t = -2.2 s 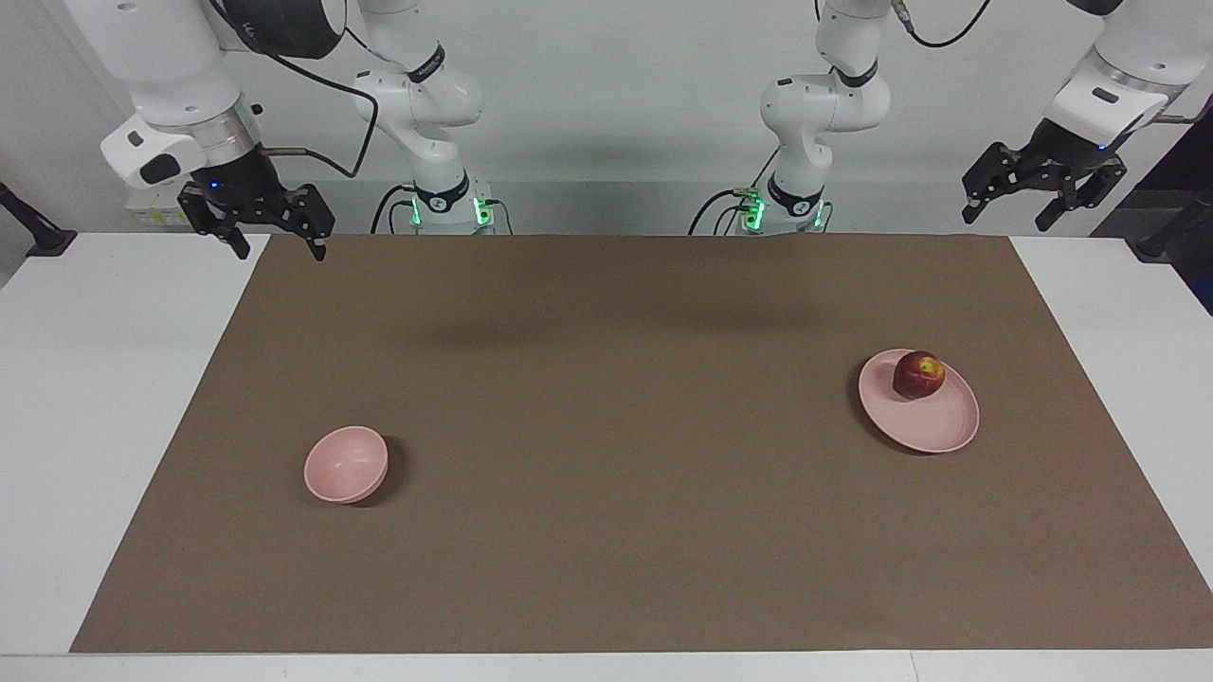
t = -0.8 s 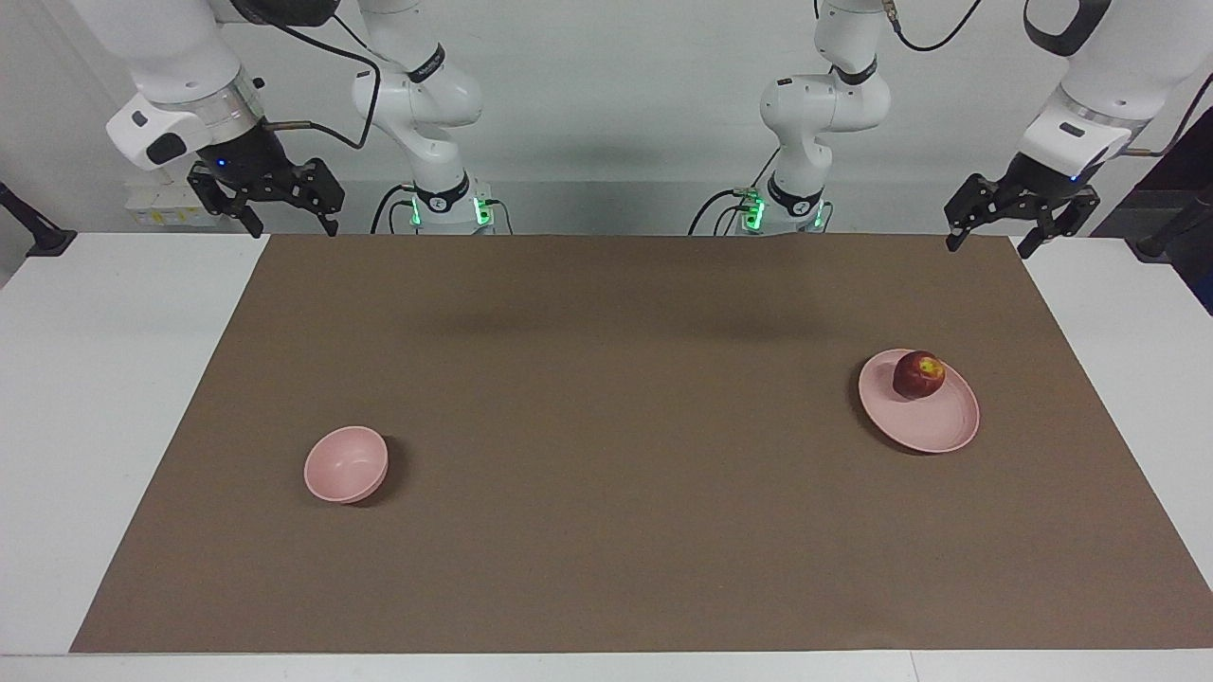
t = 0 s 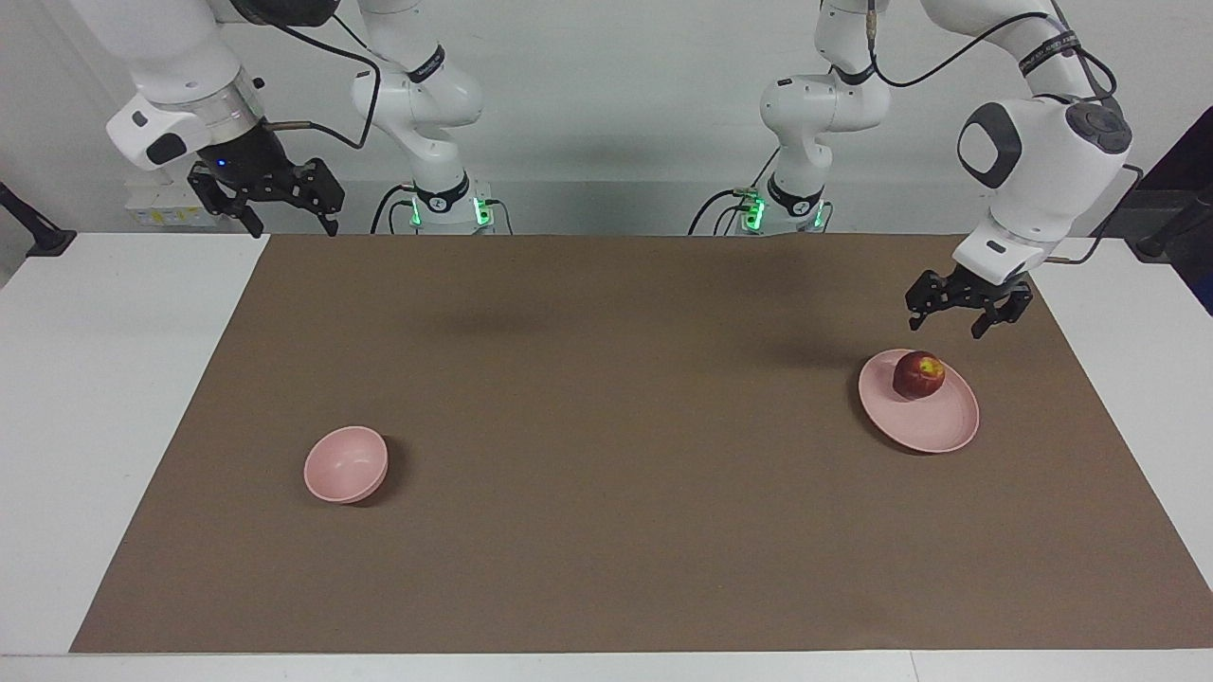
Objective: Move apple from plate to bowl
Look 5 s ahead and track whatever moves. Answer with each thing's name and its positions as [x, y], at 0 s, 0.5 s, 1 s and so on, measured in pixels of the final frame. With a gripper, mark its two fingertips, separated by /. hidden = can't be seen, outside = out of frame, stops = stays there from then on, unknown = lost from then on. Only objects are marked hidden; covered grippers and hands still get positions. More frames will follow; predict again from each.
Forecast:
red apple: [919, 375] [919, 375] [920, 375] [922, 375] [921, 369] [903, 355] [838, 351] [779, 347] [710, 337] [665, 326] [661, 324]
robot's left gripper: [917, 327]/[975, 334] [908, 362]/[963, 368] [900, 374]/[950, 378] [901, 380]/[948, 384] [902, 384]/[944, 388] [884, 357]/[926, 365] [799, 350]/[831, 363] [722, 341]/[747, 358] [659, 323]/[682, 342] [648, 321]/[672, 341] [645, 319]/[668, 339]
robot's right gripper: [261, 232]/[331, 230] [256, 231]/[326, 231] [261, 229]/[329, 232] [320, 224]/[372, 238] [387, 230]/[424, 254] [462, 254]/[487, 288] [525, 278]/[541, 317] [580, 296]/[588, 341] [621, 313]/[629, 357] [635, 317]/[644, 361] [648, 313]/[657, 355]

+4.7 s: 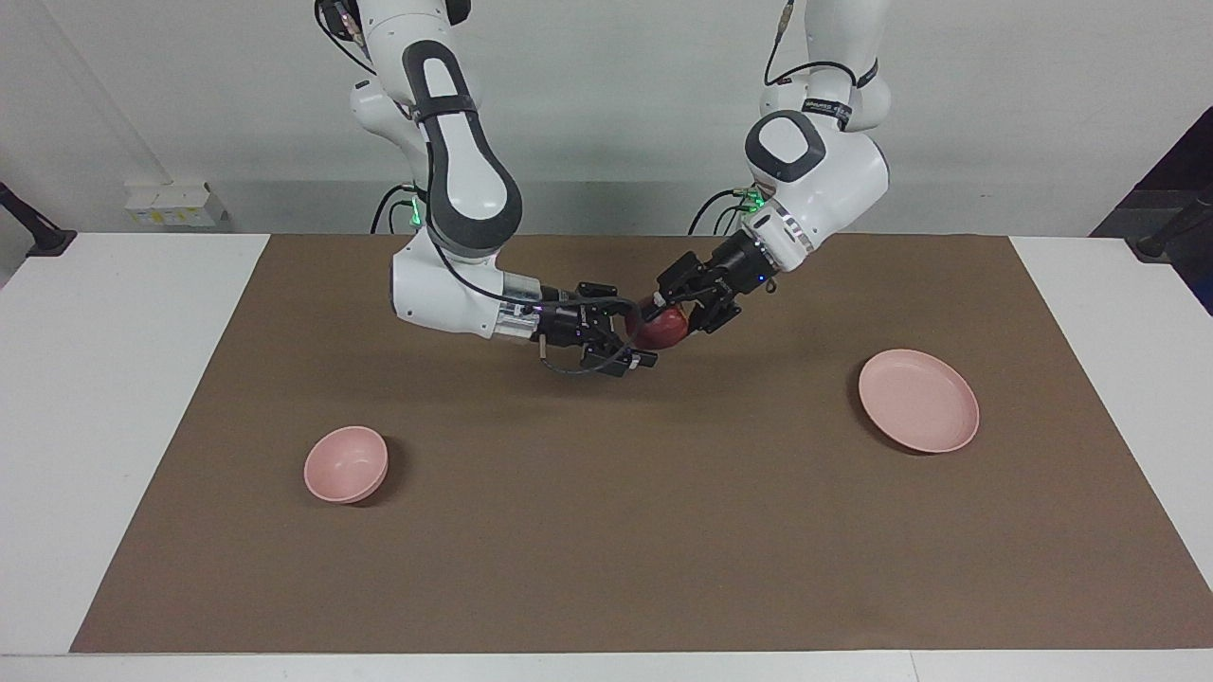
red apple: [660, 324] [661, 324] [661, 324] [661, 324] [659, 326] [608, 345] [589, 353] [493, 390] [399, 444] [348, 475] [339, 469]
robot's left gripper: [646, 320]/[670, 340] [648, 320]/[671, 341] [646, 318]/[671, 340] [640, 308]/[669, 335] [690, 319]/[724, 344] [768, 329]/[817, 347] [863, 313]/[925, 325] [917, 238]/[986, 246] [921, 212]/[993, 220] stops
robot's right gripper: [645, 314]/[655, 356] [651, 315]/[660, 350] [652, 315]/[660, 349] [654, 314]/[662, 348] [640, 321]/[650, 353] [588, 343]/[603, 370] [512, 376]/[533, 395] [445, 407]/[478, 415] [366, 453]/[415, 454] [314, 491]/[366, 487] [315, 475]/[365, 472]

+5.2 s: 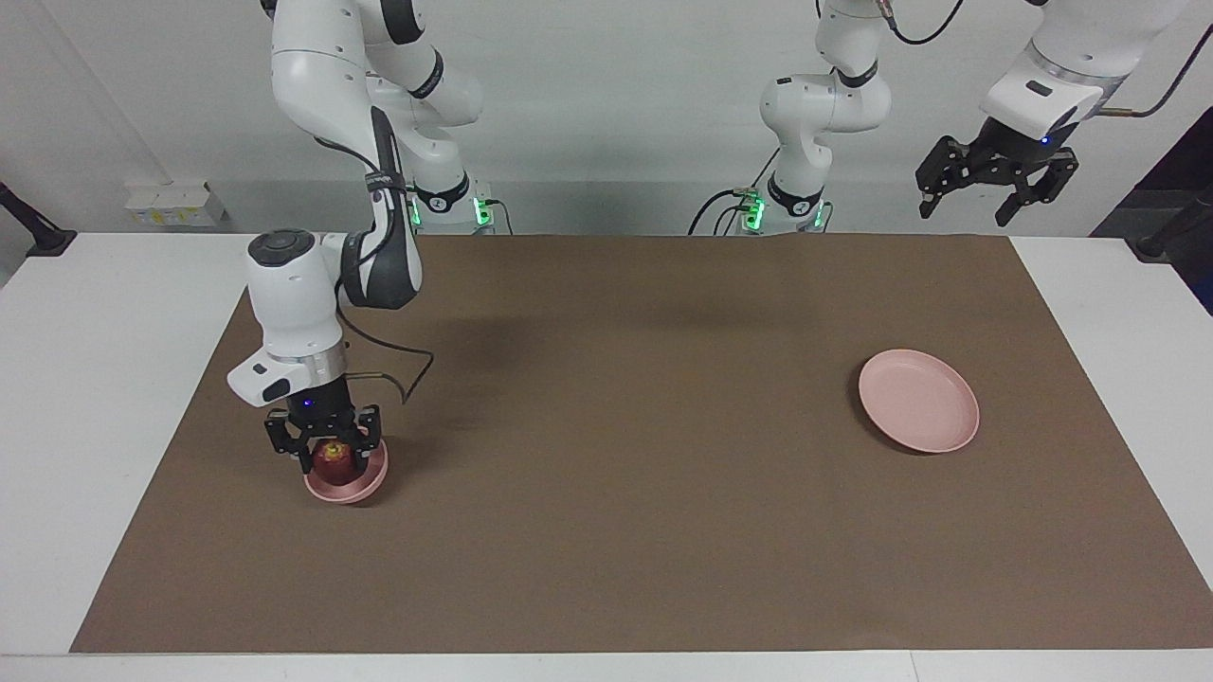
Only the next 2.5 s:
robot's right gripper: [310, 469]/[360, 467] [316, 464]/[364, 462] [294, 433]/[359, 430] [273, 349]/[341, 348] [266, 263]/[336, 264] [267, 236]/[336, 235]

